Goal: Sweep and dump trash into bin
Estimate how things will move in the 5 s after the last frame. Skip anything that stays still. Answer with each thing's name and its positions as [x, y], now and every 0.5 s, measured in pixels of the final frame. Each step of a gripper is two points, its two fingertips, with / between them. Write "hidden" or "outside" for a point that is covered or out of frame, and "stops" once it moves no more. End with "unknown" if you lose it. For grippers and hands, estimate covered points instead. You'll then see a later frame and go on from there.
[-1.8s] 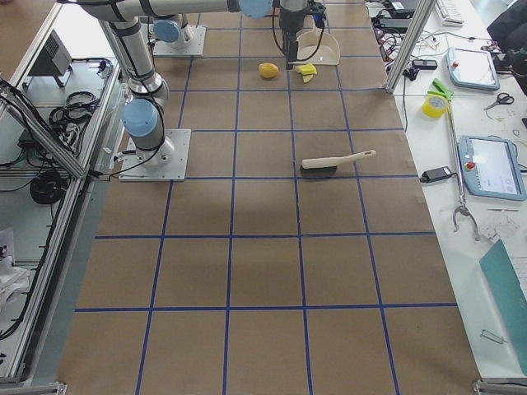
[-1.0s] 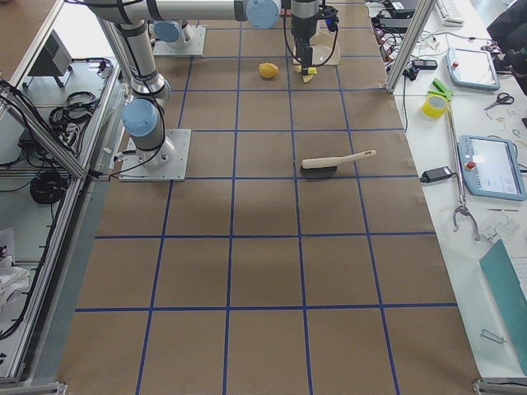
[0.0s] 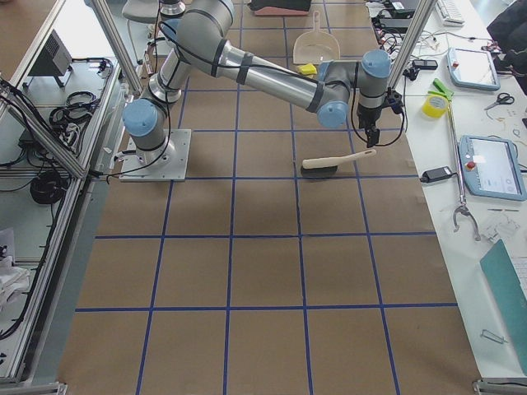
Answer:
robot's left gripper: outside outside outside [309, 11]/[325, 6] [309, 22]/[326, 18] [308, 24]/[325, 21] [308, 28]/[323, 26] [313, 28]/[321, 27] [316, 21]/[322, 21] [312, 18]/[318, 17] [309, 20]/[315, 20]
robot's right gripper: [361, 130]/[369, 148] [362, 143]/[370, 160] [358, 148]/[368, 163] [356, 153]/[365, 166] [357, 156]/[362, 164] [360, 159]/[361, 160] [360, 155]/[361, 157] [359, 156]/[361, 159] stops

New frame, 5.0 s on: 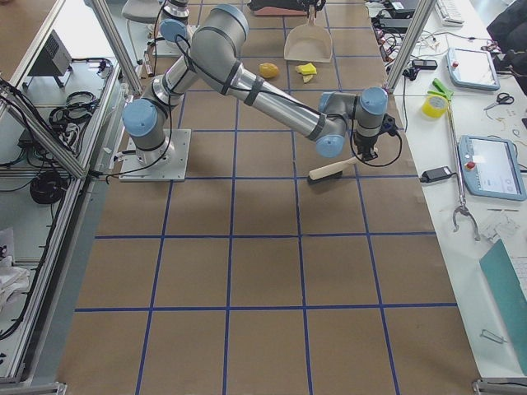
beige hand brush with black bristles: [333, 169] [333, 163] [329, 140] [323, 105] [318, 83] [316, 81] [314, 78] [313, 72] [313, 64] [312, 60] [301, 63]
beige dustpan: [309, 42] [306, 46] [304, 47] [303, 48] [302, 49] [303, 50] [303, 51] [303, 51] [304, 51] [304, 51] [295, 46]
yellow sponge: [307, 69] [307, 69] [307, 69] [307, 69] [307, 69] [307, 69] [307, 68] hidden hidden [310, 51] hidden
robot's left gripper: [309, 20]/[315, 20] [306, 23]/[313, 24] [304, 24]/[310, 25] [301, 24]/[307, 24] stops
robot's right gripper: [360, 156]/[363, 162] [362, 154]/[365, 159] [360, 132]/[362, 138] [349, 93]/[349, 98] [345, 81]/[344, 86] [341, 80]/[340, 84] [339, 78]/[339, 82] [339, 72]/[338, 76] [338, 62]/[337, 66] [337, 58]/[335, 62] [333, 60]/[331, 64]

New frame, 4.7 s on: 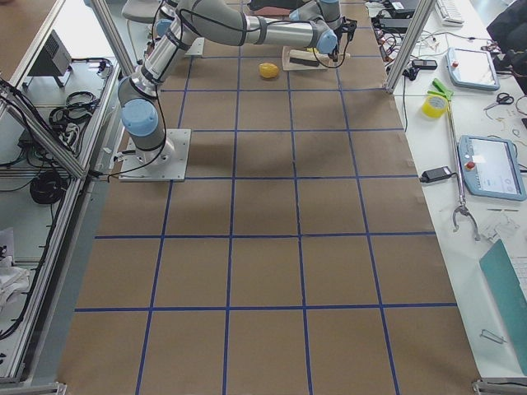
beige hand brush with black bristles: [311, 58] [293, 66] [275, 74] [269, 76] [266, 76] [264, 77] [265, 74] [270, 71] [276, 65] [279, 56] [278, 59]
beige dustpan: [304, 51] [288, 43] [273, 35] [269, 37] [268, 41] [267, 46] [269, 48] [271, 49] stops
orange lumpy piece of trash: [268, 71] [268, 71] [268, 71] [268, 71] [268, 71] [268, 71] [271, 68] [275, 64] [280, 59] [281, 53] [282, 53]
robot's left gripper: [299, 29]/[306, 29] [301, 28]/[307, 27] [295, 24]/[301, 24] [281, 23]/[287, 23] [271, 25]/[277, 25] stops
robot's right gripper: [336, 58]/[335, 63] [325, 65]/[323, 69] [302, 77]/[300, 81] [292, 80]/[289, 84] [288, 80]/[286, 84] [289, 80]/[287, 84] [291, 76]/[289, 79] [294, 75]/[292, 78] [303, 66]/[301, 70] [304, 57]/[303, 61] [303, 60]/[301, 64]

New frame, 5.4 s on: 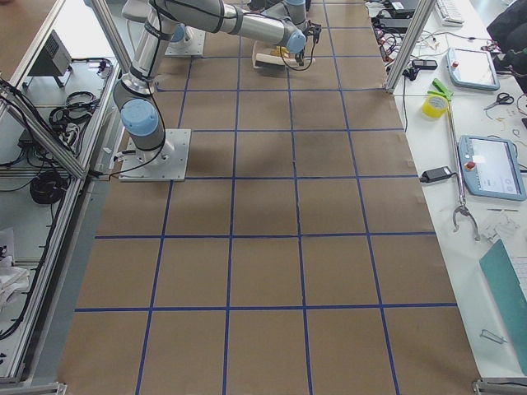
beige hand brush with black bristles: [277, 63] [276, 66] [275, 70] [276, 75] [280, 84] [298, 110] [315, 136] [327, 154] [329, 158] [330, 162] [330, 163]
beige dustpan: [274, 49] [275, 50] [276, 51] [276, 49] [279, 44] [290, 29] [302, 13] [310, 2] hidden hidden hidden
orange lumpy piece of trash: [282, 53] [282, 55] [282, 57] [283, 58] [285, 55] [295, 36] [305, 17] [312, 4] hidden hidden hidden
robot's left gripper: [272, 27]/[278, 27] [273, 28]/[279, 28] [274, 30]/[280, 29] [275, 31]/[281, 30] [278, 29]/[284, 28] [287, 20]/[293, 19] [295, 7]/[301, 5] outside outside outside outside
robot's right gripper: [302, 63]/[301, 67] [302, 65]/[301, 68] [302, 69]/[301, 73] [302, 73]/[302, 77] [308, 81]/[308, 85] [329, 103]/[329, 107] [351, 135]/[352, 140] [360, 152]/[361, 158] [362, 155]/[363, 160] stops

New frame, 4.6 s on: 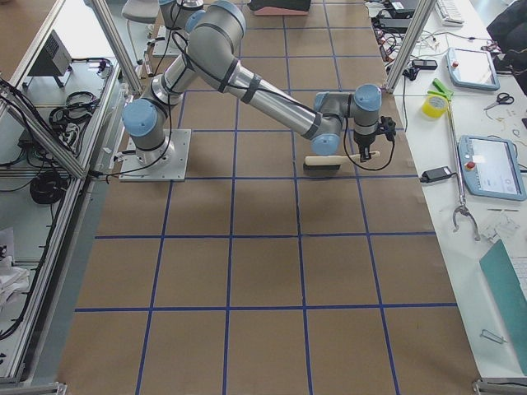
robot's right gripper: [362, 157]/[363, 162] [361, 158]/[362, 163] [359, 155]/[361, 166] [358, 151]/[361, 168] [357, 146]/[360, 165] [344, 120]/[347, 140] [337, 85]/[339, 104] [317, 59]/[319, 78] [290, 50]/[292, 66] [283, 52]/[286, 69] [283, 51]/[285, 68]

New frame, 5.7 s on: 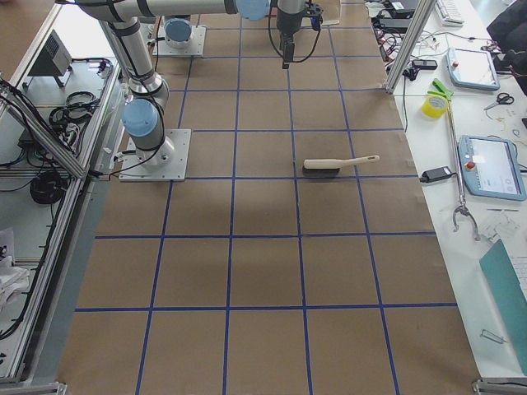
beige dustpan: [318, 8] [319, 25] [320, 40] [319, 43] [318, 46] stops
robot's left gripper: outside [316, 11]/[323, 10] [314, 23]/[320, 23] [312, 28]/[318, 28] [311, 30]/[317, 29] [310, 30]/[316, 30] [310, 30]/[317, 29] [309, 26]/[321, 26] [313, 11]/[330, 12] outside outside/[321, 7]

